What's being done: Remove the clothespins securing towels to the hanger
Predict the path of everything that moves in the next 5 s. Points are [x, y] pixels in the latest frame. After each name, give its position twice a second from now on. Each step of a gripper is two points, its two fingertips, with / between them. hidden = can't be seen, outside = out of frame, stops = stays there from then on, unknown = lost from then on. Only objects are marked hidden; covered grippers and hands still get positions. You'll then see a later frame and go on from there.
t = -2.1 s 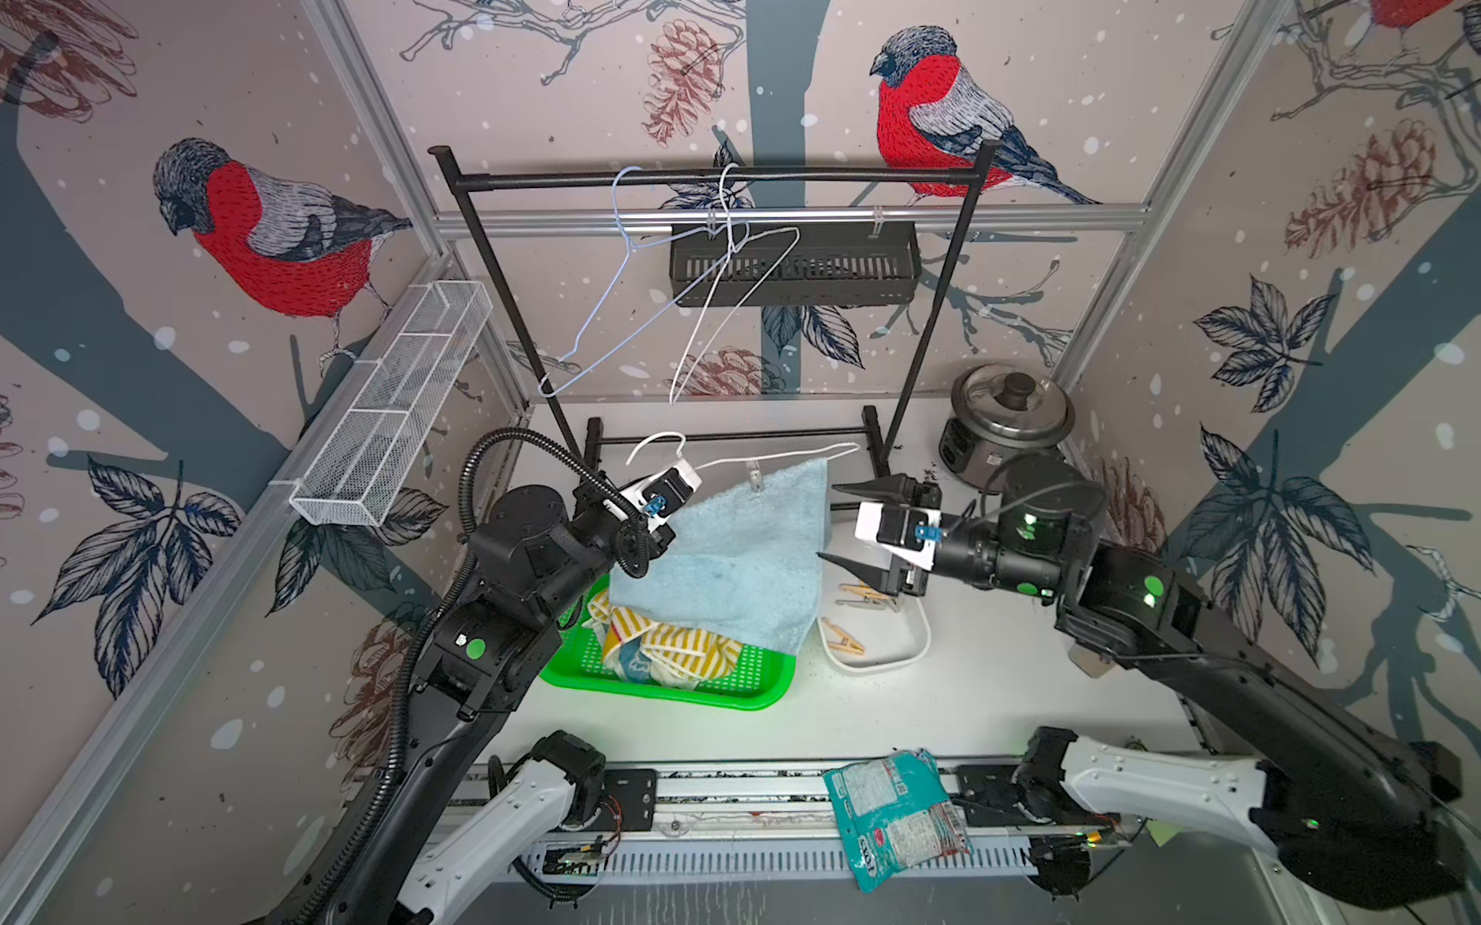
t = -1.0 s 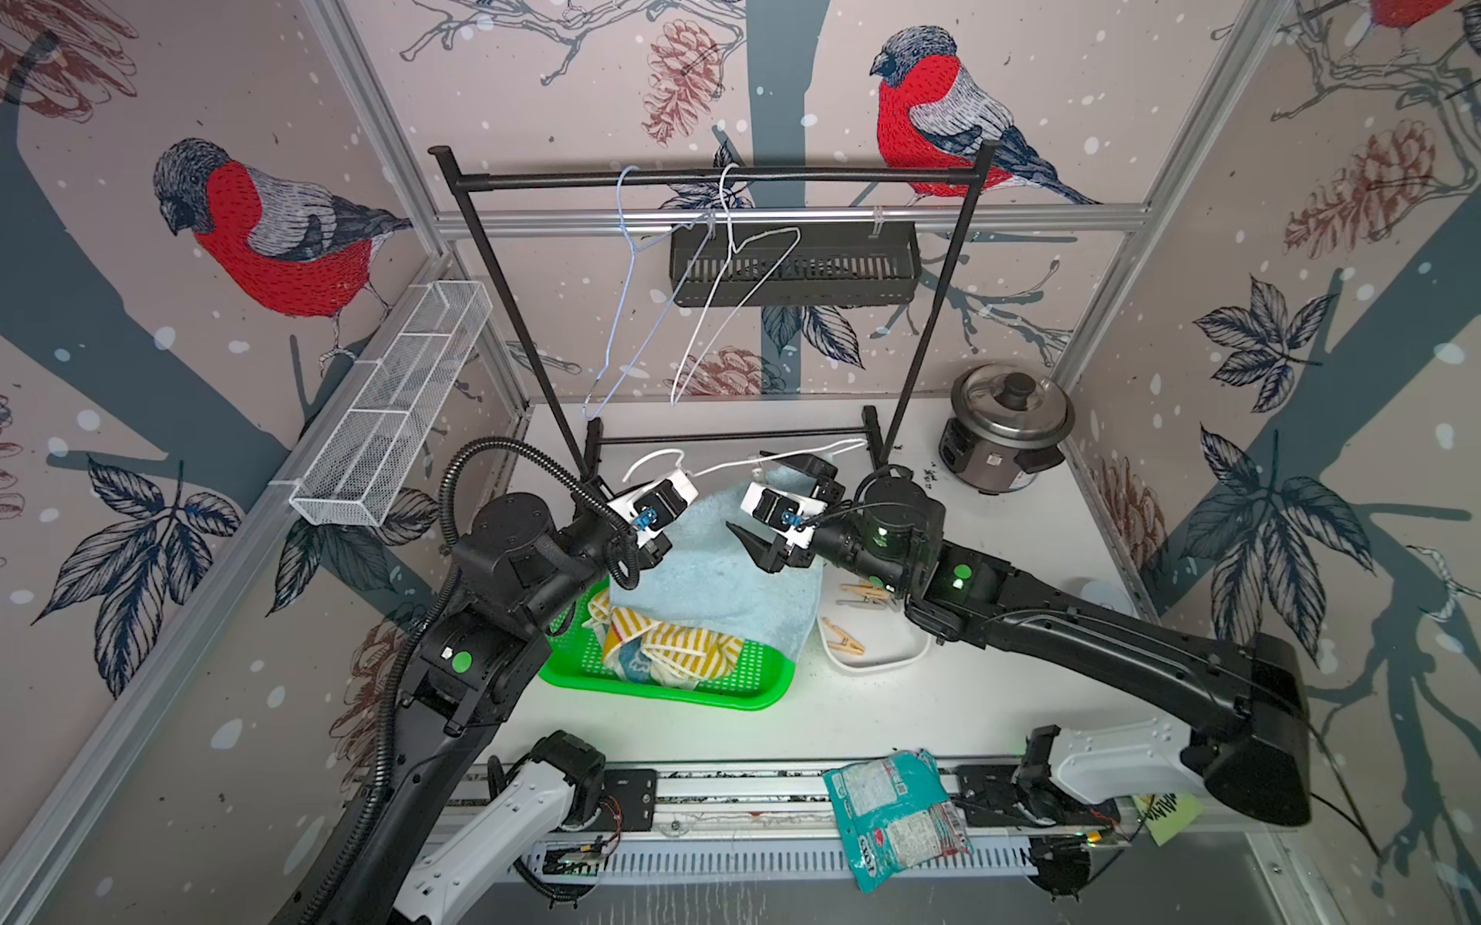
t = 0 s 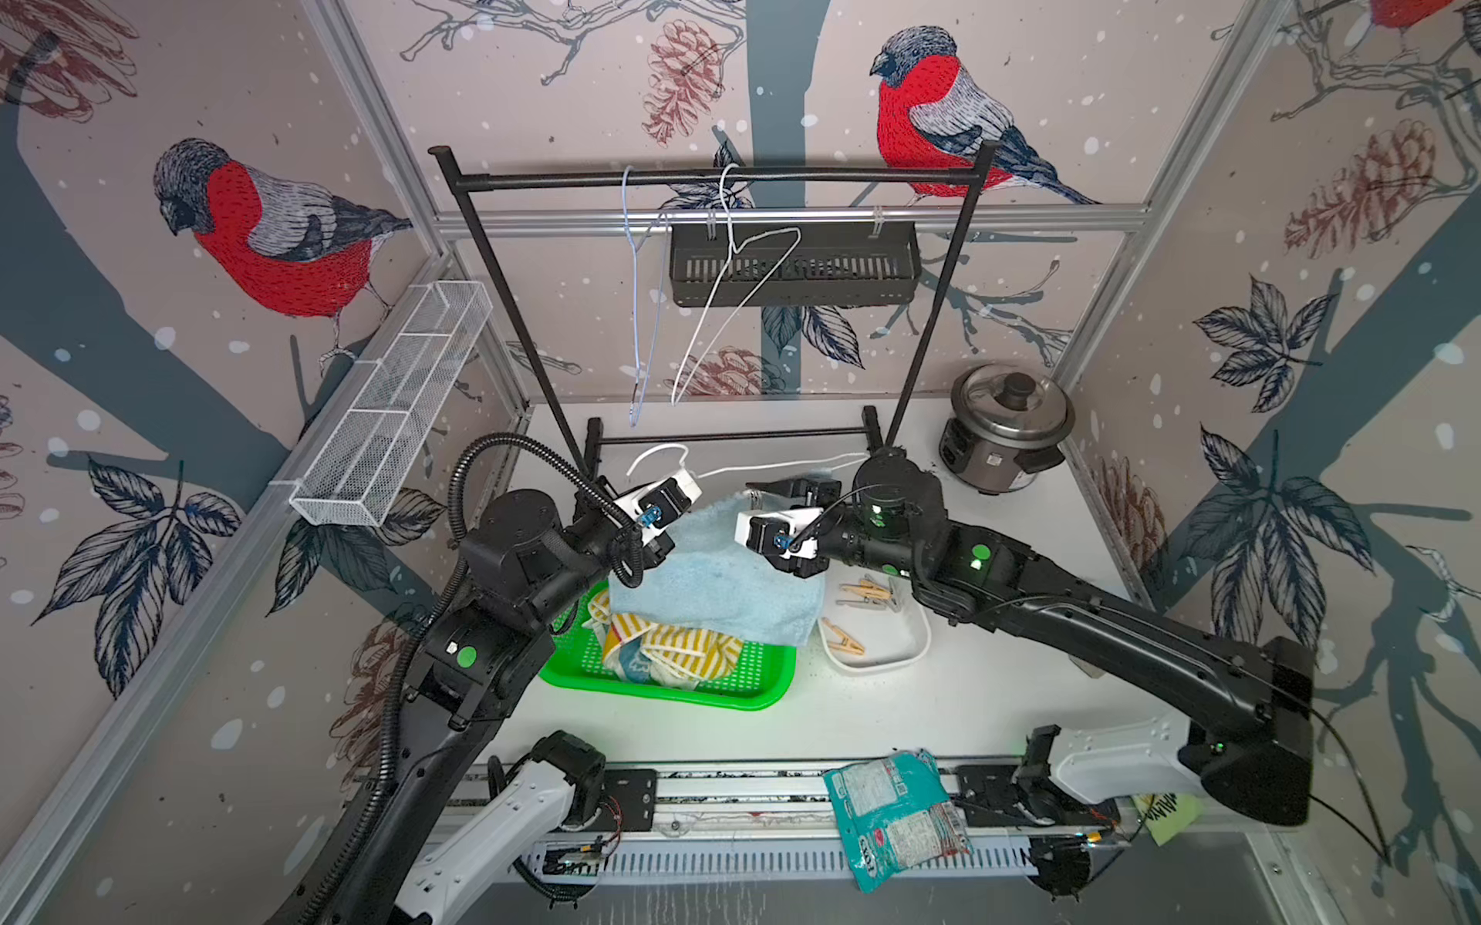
white wire hanger: [724, 488] [724, 488] [724, 486] [724, 487] [717, 486] [701, 479] [701, 479] [705, 483] [717, 497] [722, 511] [724, 518]
grey clothespin: [757, 486] [757, 490] [755, 492] [753, 493] [812, 520] [877, 578] [861, 599] [869, 622] stops
robot's left gripper: [683, 472]/[685, 474] [684, 473]/[685, 474] [685, 472]/[686, 474] [689, 477]/[690, 479] [678, 479]/[679, 480] [656, 479]/[658, 481] [658, 479]/[659, 481] [662, 481]/[663, 483] [675, 493]/[676, 494] [686, 500]/[687, 502] [696, 505]/[697, 507]
robot's right gripper: [742, 532]/[748, 488] [745, 523]/[747, 494] [747, 509]/[747, 500] [747, 503]/[748, 494] [804, 523]/[808, 514] [873, 567]/[878, 562] [857, 588]/[873, 573] [860, 567]/[889, 543] [862, 528]/[892, 492] [799, 527]/[820, 467] [729, 528]/[734, 483]

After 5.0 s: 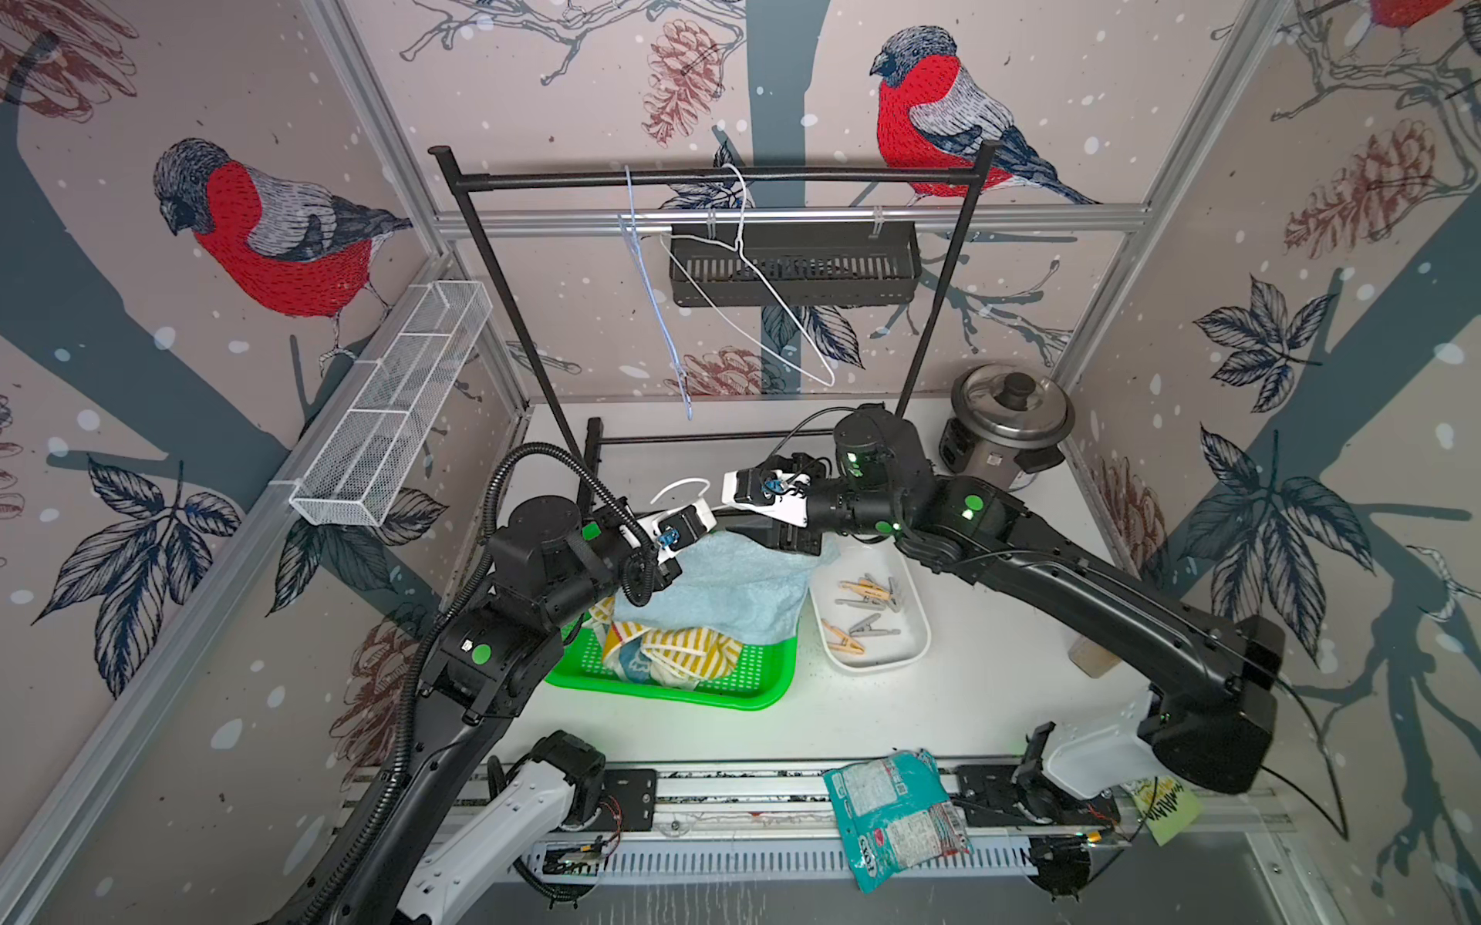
white wire hanger: [724, 518] [727, 515] [727, 506] [727, 504] [729, 520] [733, 529] [736, 534] [734, 536] [727, 541] [713, 548] [713, 553]
robot's left gripper: [696, 505]/[697, 507] [697, 503]/[699, 505] [683, 486]/[699, 511] [603, 489]/[652, 508] [613, 488]/[642, 471] [627, 445]/[667, 433] [651, 522]/[674, 498] [678, 522]/[686, 500] [678, 513]/[678, 505] [672, 511]/[671, 507] [661, 512]/[660, 511]
robot's right gripper: [729, 528]/[734, 483] [726, 510]/[726, 507] [736, 498]/[736, 496] [756, 492]/[756, 489] [757, 505]/[758, 503] [762, 533]/[762, 531] [767, 522]/[768, 521] [767, 522]/[767, 521] [758, 526]/[759, 525] [746, 532]/[746, 531] [752, 556]/[768, 517]

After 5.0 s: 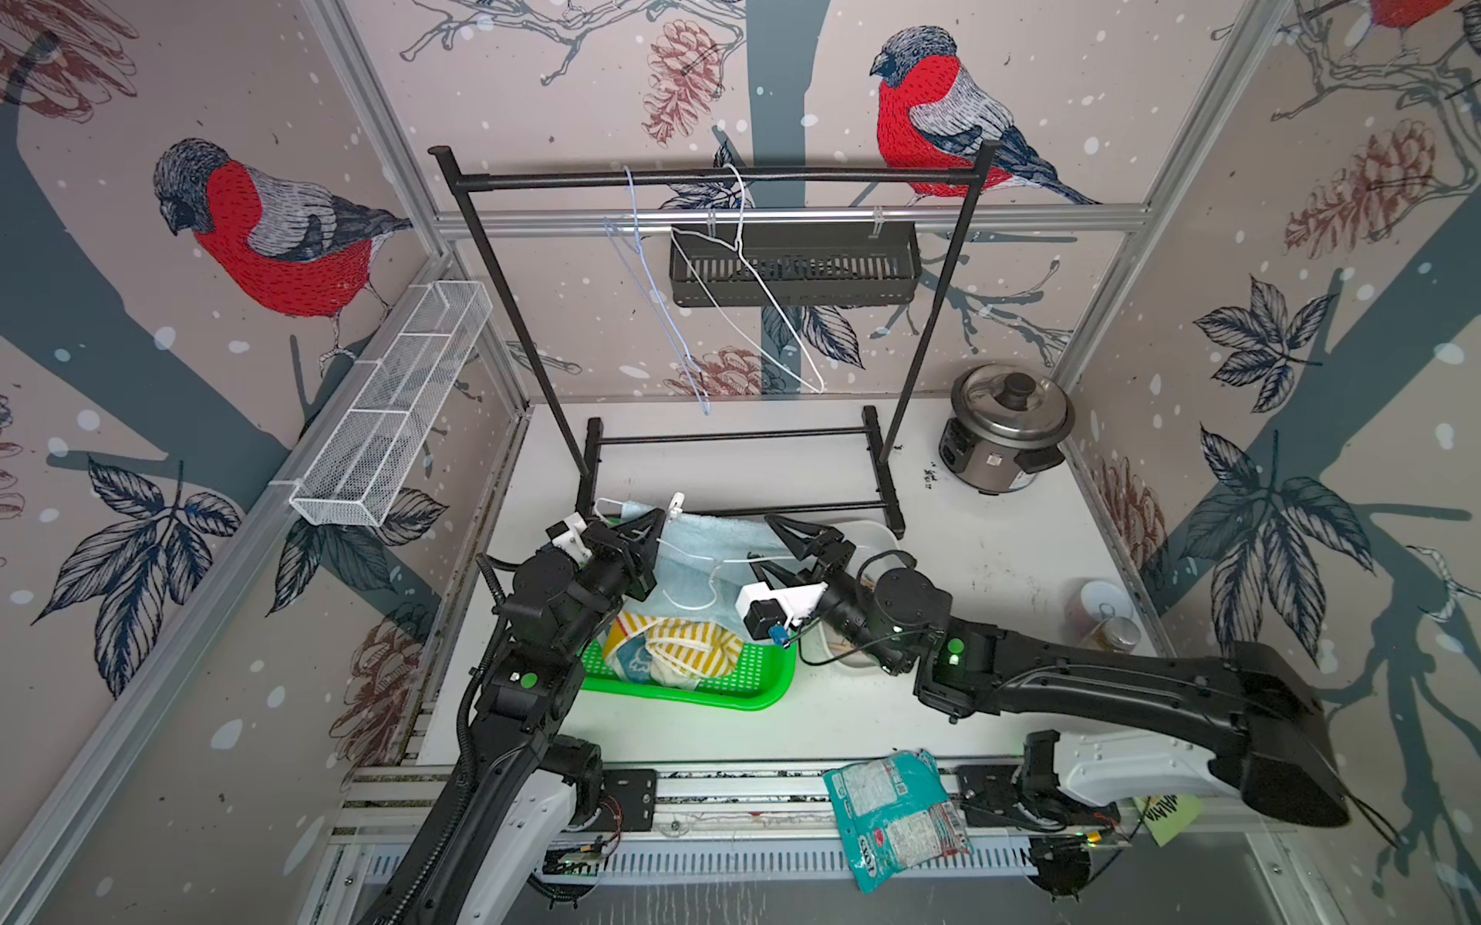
white wire hanger: [713, 553] [713, 558] [713, 560] [713, 560] [722, 556] [734, 558] [746, 562] [754, 564] [751, 568] stops
robot's left gripper: [661, 512]/[660, 511] [659, 515]/[659, 514] [659, 517]/[659, 515] [659, 517]/[659, 516] [655, 521]/[651, 496] [630, 469]/[662, 455] [667, 457]/[705, 497] [666, 488]/[696, 539] [682, 480]/[701, 531] [696, 489]/[707, 532] [700, 500]/[705, 522]
robot's right gripper: [752, 556]/[768, 517] [755, 602]/[766, 524] [720, 577]/[727, 534] [712, 575]/[717, 555] [726, 558]/[726, 556] [730, 576]/[730, 574] [749, 582]/[749, 580] stops

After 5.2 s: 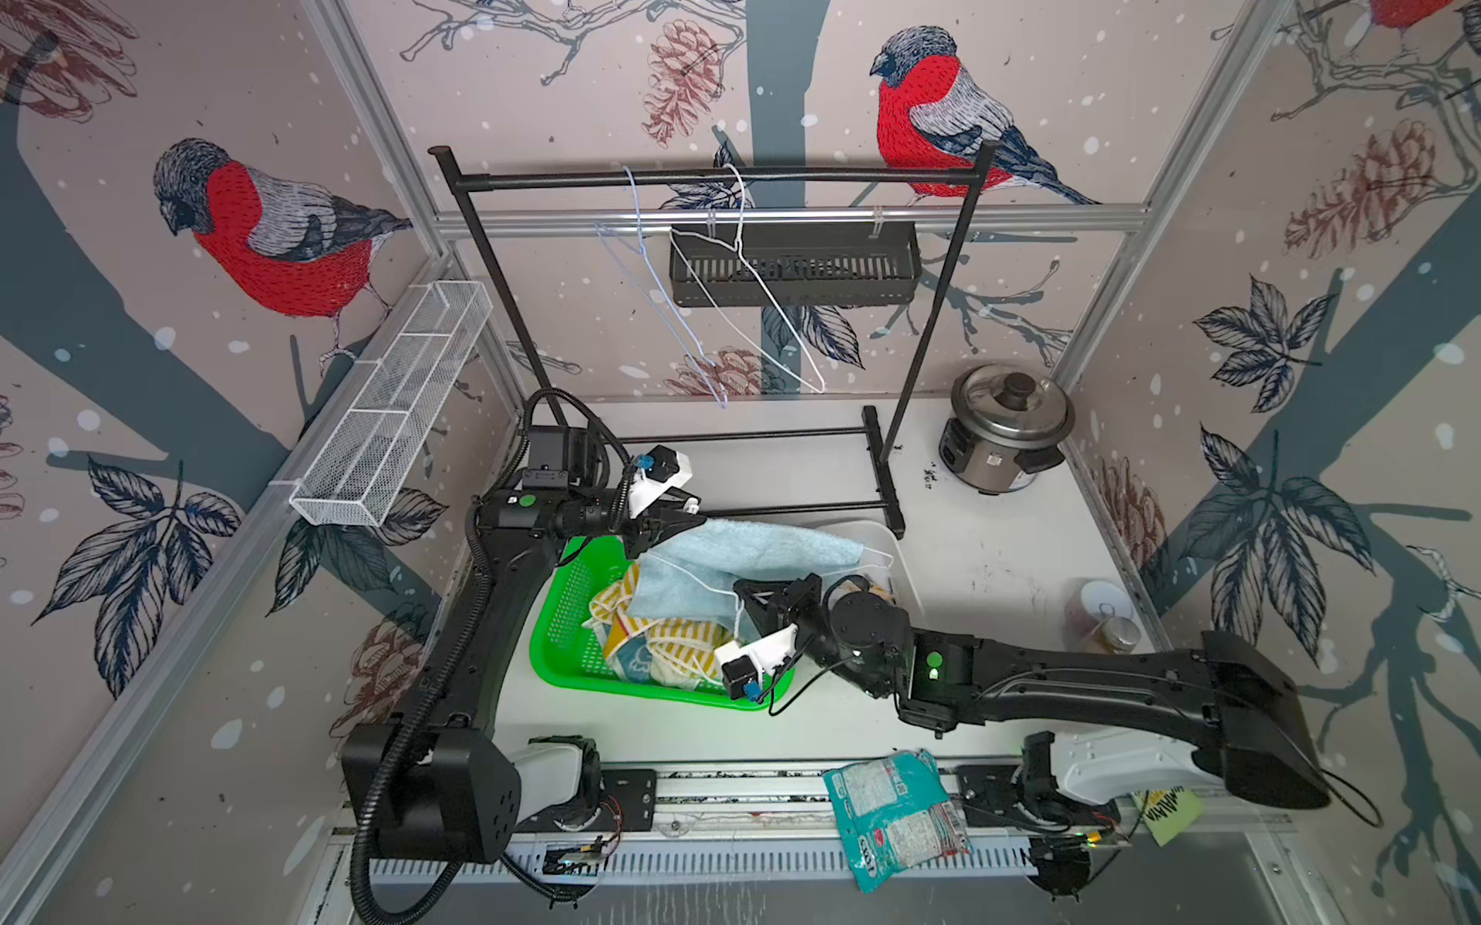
white wire hanger: [745, 576] [738, 584] [724, 601] [720, 610] stops
white clothespin: [690, 506] [688, 501] [685, 493] [681, 486] [672, 473] [656, 476] [653, 471] [658, 472] [676, 472] [704, 472] [840, 499]
robot's left gripper: [700, 502]/[704, 519] [702, 501]/[705, 515] [696, 485]/[701, 500] [693, 479]/[699, 494] [683, 469]/[691, 480] [655, 462]/[662, 459] [648, 453]/[655, 450] [657, 456]/[665, 454] [657, 459]/[674, 455] [625, 457]/[658, 452] [581, 465]/[624, 457]
robot's right gripper: [739, 585]/[739, 583] [732, 588]/[732, 586] [712, 600]/[711, 595] [728, 656]/[711, 591] [755, 619]/[765, 541] [706, 543]/[750, 485] [655, 515]/[691, 474] [656, 487]/[672, 469] [660, 483]/[666, 475] [707, 490]/[714, 483] [835, 520]/[843, 515]

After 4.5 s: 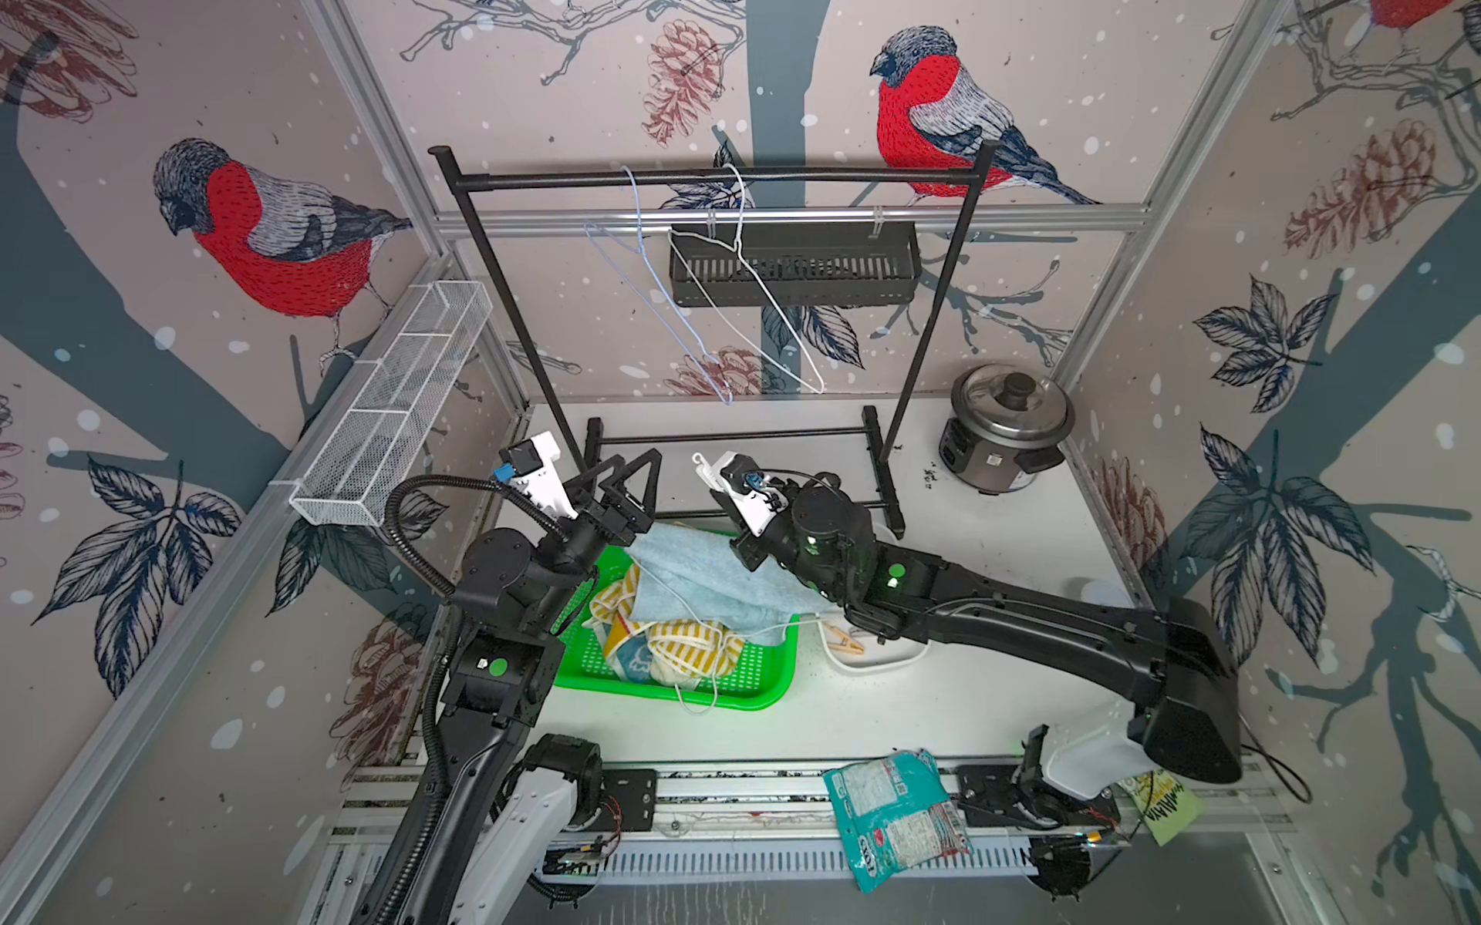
white wire hanger: [720, 613] [720, 613] [720, 613] [720, 613] [720, 613] [720, 613] [721, 611] [727, 604] [742, 553] [756, 509] [763, 506]
white clothespin: [706, 472] [842, 504] [872, 571] [853, 607] stops
robot's left gripper: [622, 457]/[656, 453] [579, 466]/[623, 457] [574, 466]/[620, 454] [577, 465]/[622, 452] [567, 470]/[619, 451] [566, 488]/[609, 459] [564, 492]/[608, 463] [561, 493]/[606, 464] [553, 487]/[601, 459] [582, 500]/[617, 479] [625, 511]/[657, 492]
robot's right gripper: [715, 491]/[721, 484] [842, 524]/[850, 520] [875, 583]/[882, 580] [863, 581]/[891, 571] [824, 575]/[854, 542] [747, 662]/[760, 608] [723, 650]/[730, 608] [716, 625]/[718, 614] [723, 574]/[724, 571] [733, 475]/[734, 473] [738, 499]/[739, 497]

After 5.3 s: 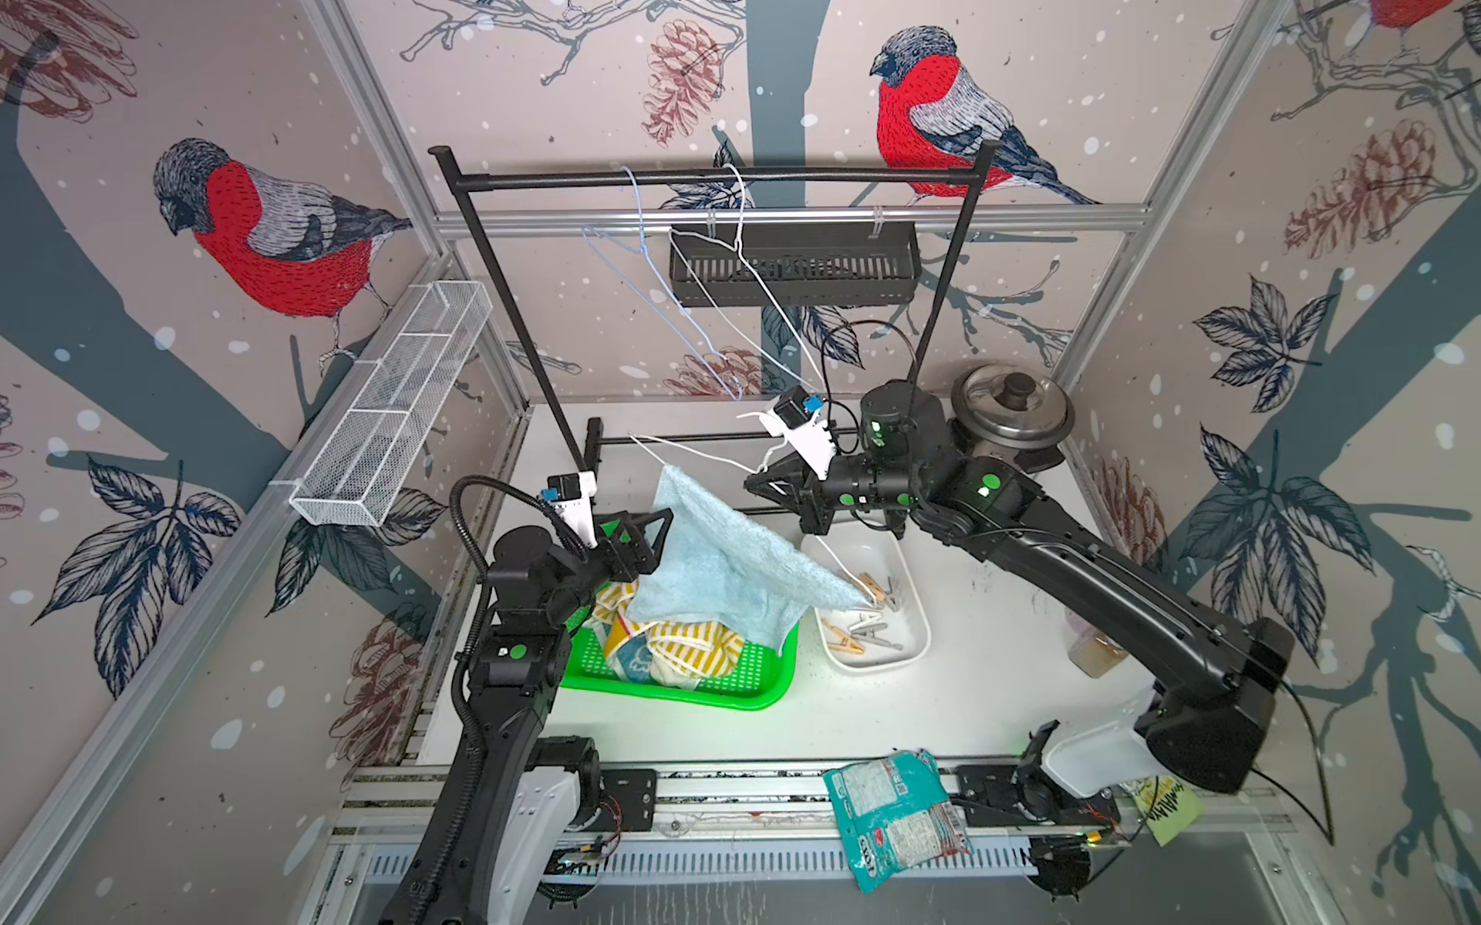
light blue towel: [729, 569] [729, 565] [729, 566] [730, 562] [723, 550] [691, 534] [617, 531] [589, 539] [627, 556] [652, 578] [655, 585]
white wire hanger: [766, 502] [770, 491] [768, 492] [771, 488] [779, 486] [793, 495] [823, 507] [848, 516] stops
robot's left gripper: [629, 513]/[669, 513] [639, 504]/[672, 514] [652, 505]/[672, 512] [663, 506]/[664, 506] [655, 493]/[656, 494] [603, 429]/[604, 429] [525, 375]/[527, 376] [529, 384]/[531, 385] [581, 454]/[583, 454] [614, 520]/[615, 520] [663, 565]/[664, 565]
robot's right gripper: [747, 485]/[748, 483] [750, 472]/[751, 471] [750, 475]/[751, 473] [751, 469]/[752, 468] [759, 465]/[760, 464] [766, 471]/[767, 469] [796, 484]/[798, 483] [829, 492]/[831, 490] stops

